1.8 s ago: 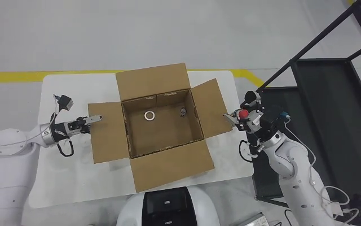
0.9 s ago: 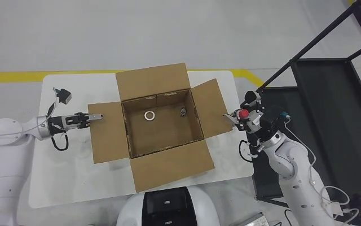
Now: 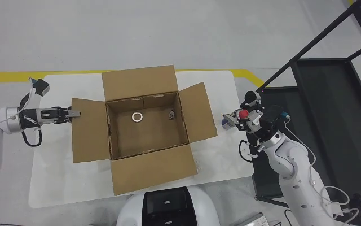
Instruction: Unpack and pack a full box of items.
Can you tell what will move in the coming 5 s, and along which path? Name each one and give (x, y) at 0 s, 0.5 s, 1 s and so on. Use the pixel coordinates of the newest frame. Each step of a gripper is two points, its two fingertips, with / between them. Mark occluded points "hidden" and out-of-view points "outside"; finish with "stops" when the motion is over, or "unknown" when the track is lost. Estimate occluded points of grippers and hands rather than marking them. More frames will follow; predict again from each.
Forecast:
robot's left gripper: (82, 113)/(82, 113) (65, 103)/(63, 96) (59, 99)/(51, 89) stops
robot's right gripper: (222, 116)/(248, 91) (202, 124)/(225, 94) (164, 130)/(182, 99) (156, 128)/(176, 98) (147, 128)/(168, 97) (126, 123)/(155, 107) (126, 123)/(155, 108) (120, 122)/(150, 111) (125, 120)/(146, 113) (128, 119)/(144, 115) (131, 117)/(145, 114)

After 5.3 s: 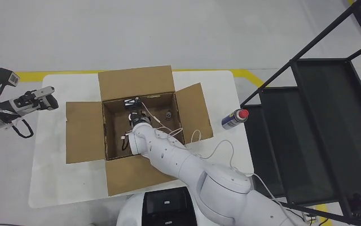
white tape roll: (134, 117) (133, 116) (132, 116) (131, 117) (131, 118) (132, 117) (133, 116) (134, 117) (139, 121) (140, 123) (145, 123)
robot's right gripper: (134, 116)/(142, 114) (134, 114)/(134, 114) (128, 116)/(136, 114) (129, 119)/(139, 115) (136, 117)/(136, 117) (134, 114)/(134, 114) (133, 112)/(133, 112) (138, 112)/(138, 112) (143, 115)/(143, 115) stops

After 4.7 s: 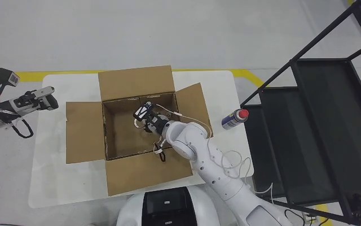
white tape roll: (140, 123) (148, 124) (152, 124) (149, 123) (150, 122) (149, 120) (147, 118) (145, 115) (169, 118) (193, 120) (205, 129)
robot's right gripper: (142, 117)/(142, 117) (146, 117)/(146, 116) (152, 123)/(152, 123) (150, 118)/(150, 118) (149, 118)/(152, 114) (148, 121)/(154, 112) (151, 118)/(151, 118) (146, 112)/(146, 111) (149, 115)/(149, 115) (188, 114)/(188, 114) (226, 129)/(227, 128)

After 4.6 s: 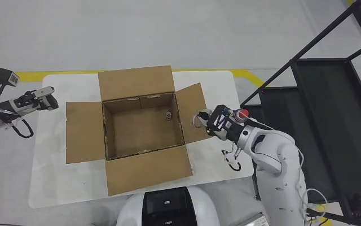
white tape roll: (198, 121) (206, 132) (215, 142) (223, 149) (223, 149) (223, 149) hidden hidden hidden hidden hidden
robot's right gripper: (197, 116)/(197, 116) (229, 133)/(230, 132) (224, 147)/(224, 147) (219, 149)/(227, 144) (215, 154)/(239, 139) (211, 153)/(236, 127) (179, 134)/(200, 103) (155, 132)/(167, 104) (166, 132)/(166, 106) (165, 128)/(165, 107) (167, 125)/(165, 108)

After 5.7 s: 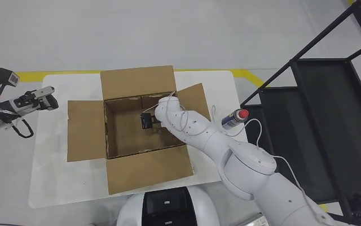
small gray metal part: hidden hidden hidden hidden hidden hidden hidden hidden hidden (156, 116) (171, 117)
robot's right gripper: (168, 119)/(167, 113) (157, 117)/(157, 111) (149, 118)/(149, 111) (156, 128)/(157, 122) (155, 125)/(157, 117) (155, 134)/(158, 104) (157, 135)/(160, 105) (156, 137)/(160, 108) (156, 136)/(160, 112) (154, 122)/(156, 113) (148, 114)/(150, 105)

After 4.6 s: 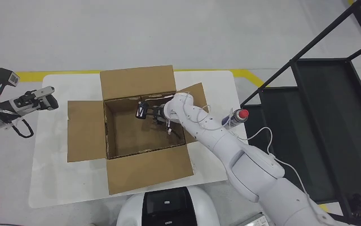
small gray metal part: (156, 116) (175, 117) (194, 118) (220, 128) (223, 149) (211, 154) (208, 154) (208, 154) stops
robot's right gripper: (154, 120)/(156, 112) (149, 115)/(151, 106) (175, 119)/(179, 108) (217, 127)/(224, 117) (219, 154)/(224, 146) (208, 156)/(213, 149) (203, 157)/(209, 149) (205, 166)/(222, 142) (203, 166)/(218, 142) (203, 161)/(216, 143) (205, 155)/(209, 148)

